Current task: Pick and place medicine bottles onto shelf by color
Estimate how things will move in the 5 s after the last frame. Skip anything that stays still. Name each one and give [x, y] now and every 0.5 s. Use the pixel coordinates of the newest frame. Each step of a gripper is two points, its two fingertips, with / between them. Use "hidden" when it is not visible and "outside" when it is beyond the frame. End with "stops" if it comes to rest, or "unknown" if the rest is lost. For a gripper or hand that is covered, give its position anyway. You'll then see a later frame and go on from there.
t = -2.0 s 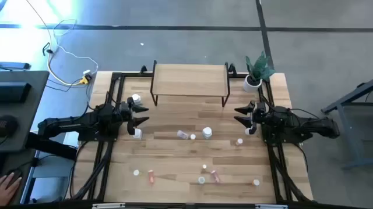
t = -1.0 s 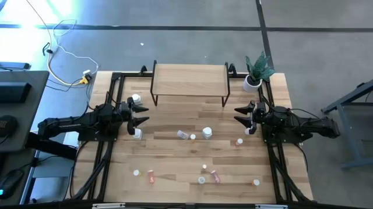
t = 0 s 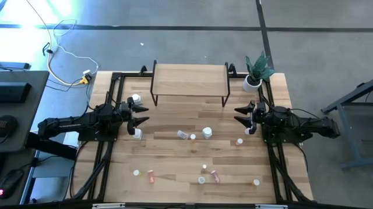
robot's right gripper: [234, 117]/[234, 110] [234, 117]/[234, 110] [234, 117]/[234, 110] [234, 117]/[234, 110] [234, 116]/[234, 110] [234, 118]/[234, 110] [237, 116]/[237, 105] [230, 117]/[233, 107] [220, 124]/[223, 114] [208, 133]/[213, 122] [204, 135]/[209, 125]

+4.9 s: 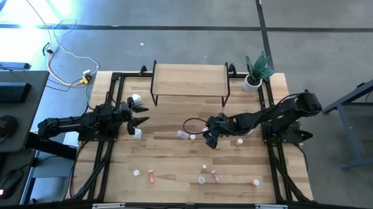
large white bottle with blue label: [207, 133] [207, 133] [206, 132] [207, 129] [205, 120] [205, 99] [211, 80] [217, 71] stops
robot's left gripper: [149, 110]/[150, 118] [149, 110]/[150, 118] [149, 110]/[150, 118] [149, 109]/[150, 116] [148, 107]/[149, 114] [147, 103]/[147, 109] [146, 102]/[147, 107] stops
robot's right gripper: [204, 136]/[209, 126] [205, 134]/[209, 128] [205, 133]/[208, 129] [206, 131]/[209, 126] [202, 123]/[206, 118] [203, 102]/[208, 97] [210, 76]/[214, 72] [219, 68]/[221, 64] [217, 73]/[219, 69] [217, 75]/[220, 69] [218, 71]/[222, 65]

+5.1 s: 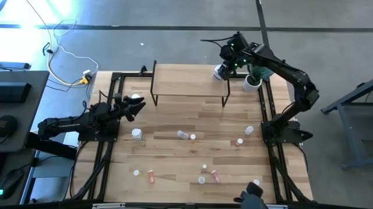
large white square bottle: [137, 100] [137, 100] [137, 100] [137, 100] [137, 100] [137, 100] [137, 100] [136, 100] [135, 99] [133, 99] [140, 80]
robot's left gripper: [145, 98]/[146, 103] [133, 88]/[138, 94] [131, 82]/[139, 90] [131, 83]/[137, 93] [131, 90]/[137, 97] [130, 92]/[137, 99] [132, 95]/[139, 101] [135, 97]/[139, 100] [133, 97]/[137, 101] [130, 95]/[135, 98] [130, 75]/[135, 77]

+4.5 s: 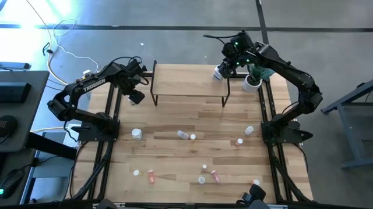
large white square bottle: [133, 99] [140, 80] [147, 61] hidden [164, 69] [162, 70] stops
robot's left gripper: [130, 95]/[135, 98] [130, 75]/[135, 77] [134, 51]/[140, 53] [153, 56]/[158, 59] [161, 65]/[166, 67] [158, 65]/[163, 68] [159, 68]/[164, 70] [158, 67]/[165, 71] [159, 63]/[167, 68] [153, 61]/[160, 67] [159, 84]/[164, 91]
robot's right gripper: [218, 67]/[223, 61] [219, 66]/[225, 60] [216, 61]/[222, 55] [216, 60]/[222, 54] [216, 60]/[222, 54] [217, 62]/[223, 56] [217, 62]/[223, 56] [217, 62]/[223, 56] [218, 63]/[223, 57] [215, 72]/[221, 67] [208, 94]/[212, 88]

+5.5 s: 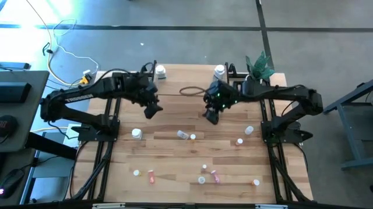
small orange bottle with white cap: [193, 138] [193, 138] [193, 138] [193, 138] [193, 138] [193, 138] [193, 137] [191, 128] [190, 100] [201, 67] [203, 69]
robot's left gripper: [159, 102]/[163, 109] [156, 113]/[159, 121] [155, 116]/[158, 125] [155, 116]/[158, 125] [154, 116]/[158, 125] [154, 116]/[158, 125] [154, 116]/[158, 125] [154, 116]/[158, 125] [154, 115]/[158, 123] [154, 114]/[158, 122] [156, 107]/[161, 115]
robot's right gripper: [202, 117]/[205, 110] [194, 132]/[196, 124] [191, 137]/[193, 128] [189, 140]/[191, 132] [191, 141]/[193, 133] [192, 139]/[193, 134] [192, 139]/[193, 135] [189, 129]/[191, 126] [188, 100]/[190, 97] [199, 68]/[202, 65] [201, 70]/[203, 67]

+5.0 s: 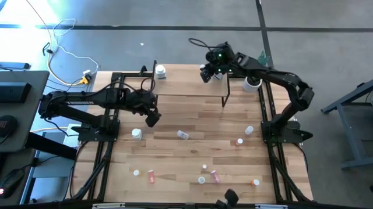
robot's left gripper: [156, 107]/[161, 115] [156, 106]/[161, 114] [156, 106]/[161, 114] [156, 106]/[161, 114] [156, 106]/[161, 114] [156, 106]/[161, 114] [152, 108]/[156, 116] [137, 121]/[144, 127] [131, 128]/[139, 133] [133, 129]/[141, 134] [134, 131]/[139, 134]
robot's right gripper: [201, 70]/[203, 67] [201, 75]/[203, 72] [203, 76]/[205, 73] [204, 77]/[206, 74] [203, 78]/[207, 74] [202, 76]/[206, 72] [201, 70]/[205, 66] [198, 73]/[202, 69] [195, 78]/[199, 74] stops

